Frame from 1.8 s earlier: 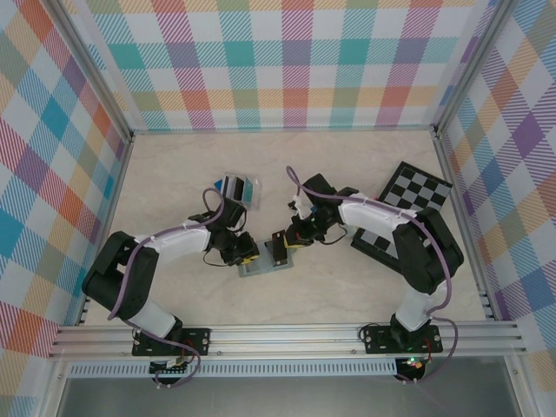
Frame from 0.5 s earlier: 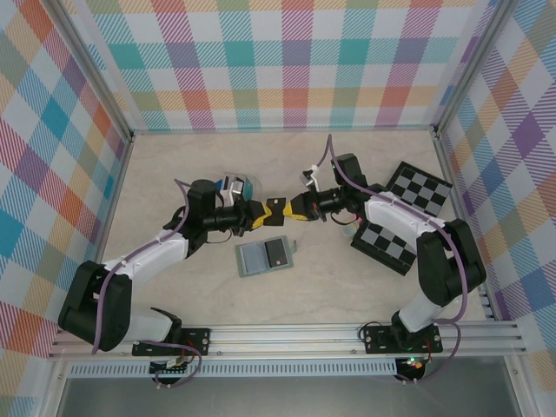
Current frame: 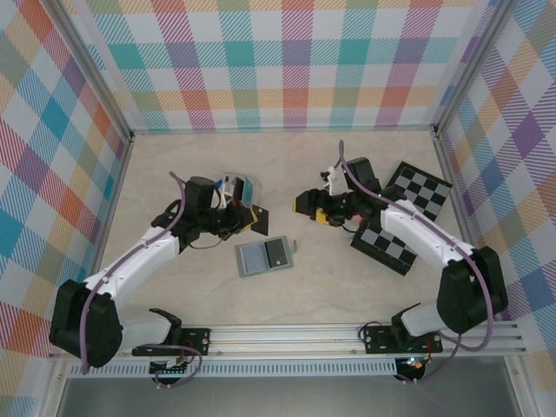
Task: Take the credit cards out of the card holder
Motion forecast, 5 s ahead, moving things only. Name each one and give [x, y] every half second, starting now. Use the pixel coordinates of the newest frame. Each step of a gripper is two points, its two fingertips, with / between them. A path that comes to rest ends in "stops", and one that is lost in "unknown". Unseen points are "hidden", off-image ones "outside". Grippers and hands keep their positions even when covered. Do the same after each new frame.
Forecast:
black credit card: [260, 220] [228, 205] [237, 187] stops
robot's left gripper: [256, 221]/[256, 221] [226, 207]/[226, 207] [234, 182]/[234, 182] [237, 181]/[237, 181] [237, 182]/[237, 182] [234, 181]/[238, 183] [216, 185]/[233, 188] [223, 244]/[242, 241] [254, 253]/[262, 251] [263, 255]/[266, 254] [266, 254]/[267, 253]
robot's right gripper: [295, 208]/[313, 214] [311, 219]/[336, 224] [312, 226]/[337, 231] [312, 226]/[336, 232] [312, 227]/[336, 233] [312, 228]/[336, 235] [308, 233]/[332, 238] [277, 255]/[299, 253] [276, 251]/[291, 250] [281, 245]/[289, 244] [284, 249]/[289, 248]

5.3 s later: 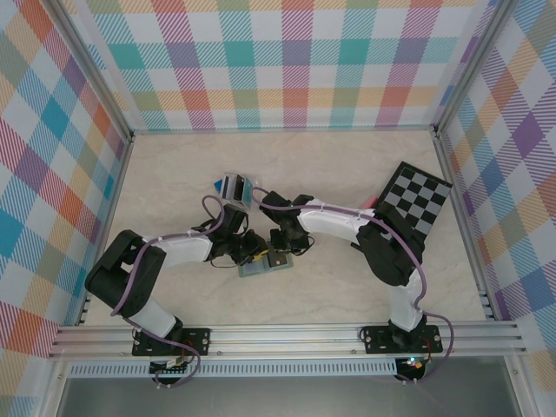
robot's left gripper: [265, 254]/[268, 253] [266, 253]/[270, 252] [264, 253]/[268, 252] [264, 254]/[267, 253] [266, 254]/[268, 254] [267, 254]/[270, 253] [267, 254]/[267, 254] [260, 252]/[260, 252] [253, 257]/[260, 257] [254, 257]/[261, 256] [258, 256]/[263, 256]
robot's right gripper: [284, 250]/[289, 249] [284, 252]/[288, 252] [284, 253]/[287, 252] [283, 253]/[286, 252] [283, 253]/[286, 252] [283, 253]/[286, 253] [283, 253]/[286, 253] [283, 253]/[286, 253] [280, 252]/[283, 251] [273, 251]/[276, 250] [272, 253]/[275, 253]

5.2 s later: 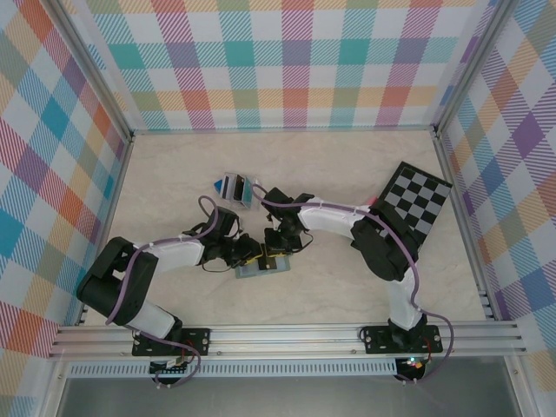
black credit card: [267, 256] [261, 255] [241, 245] [227, 213] [235, 190] stops
robot's left gripper: [259, 256]/[262, 256] [256, 254]/[256, 254] [235, 242]/[235, 242] [223, 213]/[223, 213] [236, 178]/[236, 178] [238, 180]/[238, 180] [233, 182]/[238, 185] [221, 176]/[238, 181] [190, 207]/[220, 209] [190, 223]/[220, 221] [193, 229]/[222, 228]
robot's right gripper: [272, 254]/[275, 253] [273, 254]/[276, 254] [273, 250]/[281, 249] [272, 221]/[300, 223] [291, 208]/[319, 215] [288, 208]/[316, 214] [287, 209]/[315, 216] [286, 211]/[312, 217] [262, 238]/[284, 237] [270, 252]/[291, 251] [267, 253]/[290, 251]

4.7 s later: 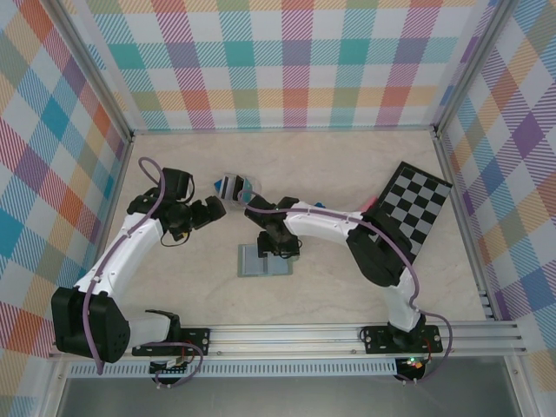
robot's left gripper: [191, 223]/[221, 222] [194, 232]/[223, 230] [199, 250]/[226, 247] [211, 254]/[232, 249] [233, 256]/[243, 253] [241, 259]/[246, 257] [242, 257]/[247, 256] [234, 254]/[240, 252] [237, 258]/[242, 256] [240, 258]/[245, 257] [245, 255]/[247, 255]
robot's right gripper: [268, 253]/[288, 251] [269, 253]/[292, 250] [274, 253]/[287, 251] [281, 249]/[283, 248] [274, 246]/[282, 245] [269, 248]/[277, 247] [263, 248]/[272, 247] [263, 241]/[272, 240] [264, 251]/[272, 251] stops

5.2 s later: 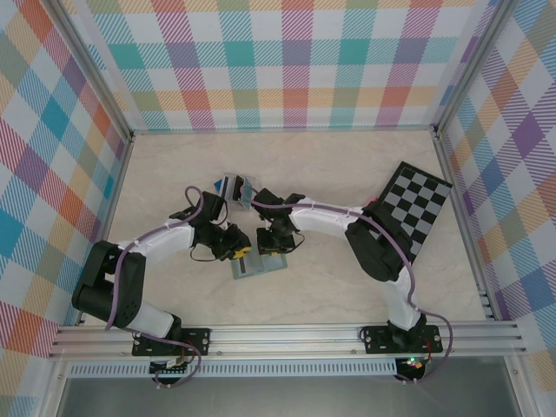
black VIP card: hidden hidden [268, 255] [268, 255] [267, 255] [266, 255] [266, 255] [266, 255] [267, 255] [265, 255] [255, 250]
robot's left gripper: [248, 252]/[251, 251] [255, 244]/[260, 242] [259, 245]/[265, 243] [254, 242]/[260, 240] [253, 253]/[258, 251] [256, 250]/[261, 249] [255, 254]/[260, 252] [258, 252]/[262, 251] [261, 253]/[262, 252] [260, 251]/[260, 251] [247, 250]/[247, 250]
robot's right gripper: [265, 251]/[271, 251] [269, 237]/[276, 238] [273, 235]/[280, 236] [275, 236]/[282, 236] [274, 245]/[279, 245] [274, 249]/[280, 249] [273, 250]/[279, 250] [273, 250]/[278, 250] [273, 250]/[278, 250] [273, 251]/[278, 251] [278, 250]/[283, 250]

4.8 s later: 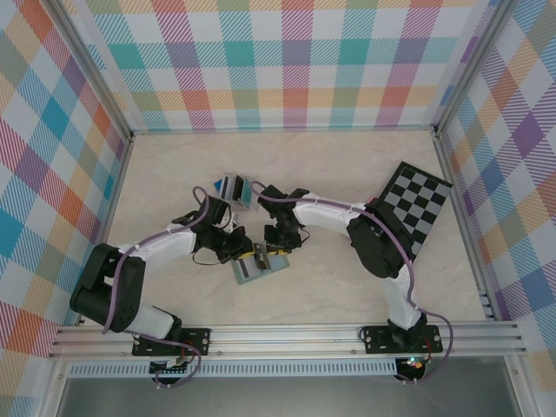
black VIP card: [261, 255] [246, 242] [251, 227] [255, 213] [252, 206] [244, 196] [237, 187] [231, 178] [235, 181] [236, 185] [236, 189]
robot's left gripper: [254, 253]/[254, 253] [238, 239]/[238, 239] [244, 219]/[244, 219] [246, 209]/[246, 209] [247, 207]/[249, 205] [249, 200]/[249, 200] [230, 183]/[230, 183] [230, 171]/[230, 171] [236, 179]/[236, 179] [238, 181]/[238, 181] [233, 185]/[241, 187]
robot's right gripper: [275, 251]/[280, 251] [281, 247]/[288, 248] [259, 212]/[272, 217] [257, 210]/[259, 212] [255, 204]/[255, 205] [255, 202]/[256, 204] [270, 203]/[290, 213] [279, 209]/[304, 217] stops

